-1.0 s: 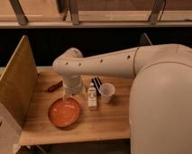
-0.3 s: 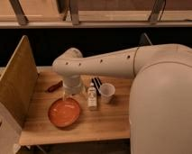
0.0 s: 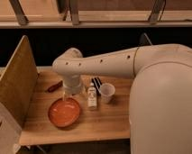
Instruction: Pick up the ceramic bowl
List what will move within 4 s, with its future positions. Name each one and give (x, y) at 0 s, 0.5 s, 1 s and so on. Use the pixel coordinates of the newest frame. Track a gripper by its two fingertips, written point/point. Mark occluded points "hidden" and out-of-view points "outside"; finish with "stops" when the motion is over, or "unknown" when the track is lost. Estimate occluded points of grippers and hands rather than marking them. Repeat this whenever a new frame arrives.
robot's right gripper: (67, 102)/(86, 100) (67, 102)/(86, 100) (68, 101)/(87, 99) (68, 100)/(86, 97) (66, 102)/(84, 98) (67, 108)/(85, 106) (67, 113)/(85, 112) (70, 115)/(85, 115) (76, 115)/(80, 115)

